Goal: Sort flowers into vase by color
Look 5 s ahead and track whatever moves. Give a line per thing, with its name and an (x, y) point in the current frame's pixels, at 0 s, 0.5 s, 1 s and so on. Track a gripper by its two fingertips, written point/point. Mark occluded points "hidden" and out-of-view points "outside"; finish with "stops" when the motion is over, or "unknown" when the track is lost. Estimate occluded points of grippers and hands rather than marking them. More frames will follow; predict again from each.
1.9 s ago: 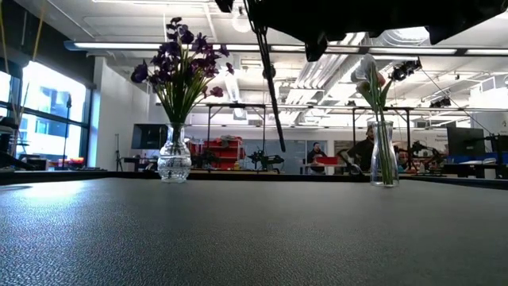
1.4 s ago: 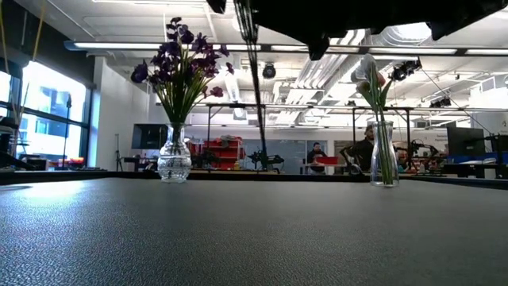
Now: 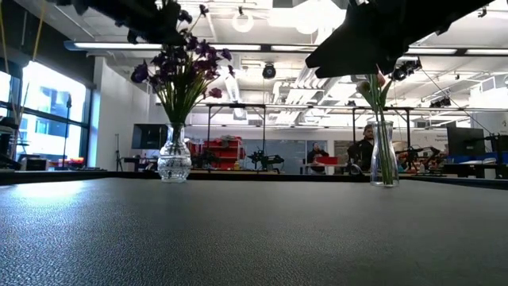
purple flower sprig: (183, 62) (179, 55) (176, 57) (181, 60) (184, 62) (188, 71) (187, 84) stops
left gripper: (187, 42)/(184, 44) (185, 34)/(182, 36) (180, 35)/(177, 37) (186, 40)/(183, 42) (190, 48)/(187, 50) (191, 76)/(187, 79) (191, 88)/(185, 91) (190, 81)/(179, 83) (194, 63)/(175, 65) (189, 54)/(167, 58) (197, 71)/(178, 74)

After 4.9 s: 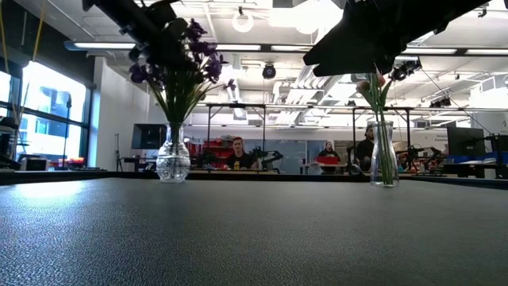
purple flower sprig: (184, 84) (187, 86) (186, 83) (186, 57) (186, 75) (187, 84) stops
left gripper: (197, 70)/(176, 73) (196, 74)/(184, 79) (189, 68)/(183, 71) (187, 33)/(181, 35) (188, 54)/(182, 57) (190, 63)/(182, 65) (193, 55)/(175, 58) (190, 54)/(174, 58) (189, 57)/(172, 60) (189, 46)/(173, 51) (181, 13)/(171, 22)

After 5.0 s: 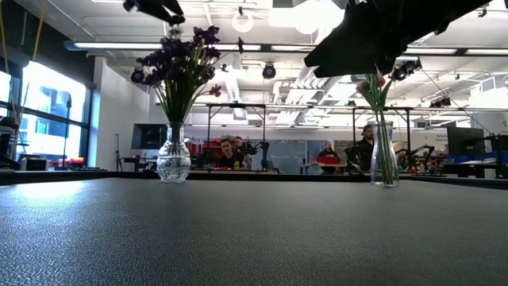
left gripper: (183, 13)/(173, 23) (142, 10)/(135, 12) (140, 25)/(141, 38) (130, 30)/(137, 48) (123, 39)/(132, 55) (118, 50)/(129, 63) (121, 47)/(133, 59) (126, 54)/(137, 66) (130, 63)/(139, 72) (124, 56)/(135, 66) (120, 54)/(132, 64)
right gripper: (304, 60)/(314, 73) (350, 21)/(355, 27) (391, 12)/(393, 17) (422, 16)/(425, 21) (417, 33)/(420, 37) (406, 60)/(408, 64) (403, 66)/(405, 70) stops

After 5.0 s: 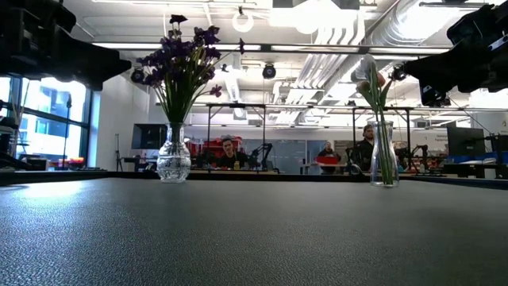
left gripper: (120, 54)/(132, 64) (120, 54)/(132, 64) (124, 63)/(131, 70) (127, 73)/(128, 77) stops

